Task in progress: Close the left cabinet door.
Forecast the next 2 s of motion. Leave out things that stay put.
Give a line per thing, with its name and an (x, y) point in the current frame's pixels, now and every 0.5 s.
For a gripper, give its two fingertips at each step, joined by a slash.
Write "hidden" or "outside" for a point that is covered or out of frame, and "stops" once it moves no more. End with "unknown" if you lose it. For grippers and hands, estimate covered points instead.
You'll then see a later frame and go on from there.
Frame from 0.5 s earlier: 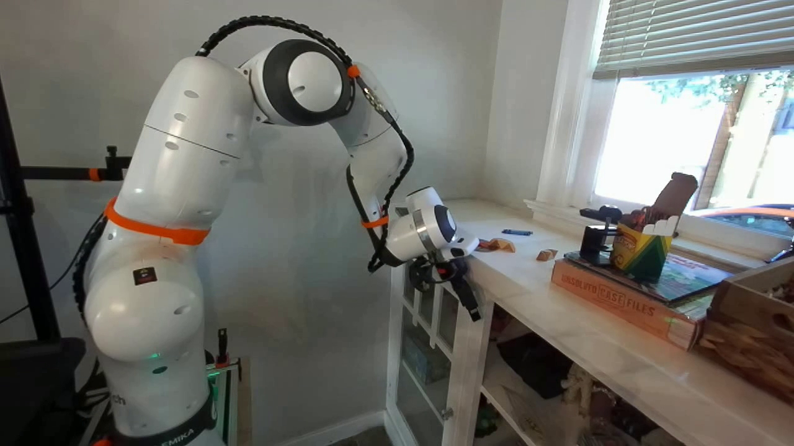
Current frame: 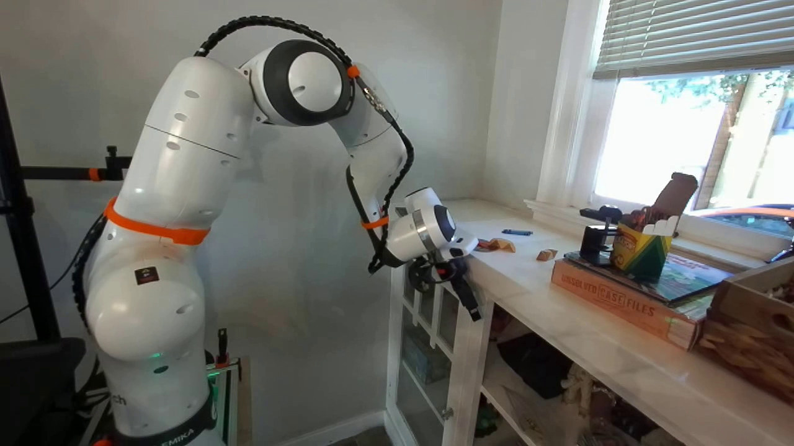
gripper: (477, 318)/(467, 305) (475, 318)/(466, 304) (451, 311)/(446, 295) (425, 299)/(421, 282) (415, 282)/(405, 265)

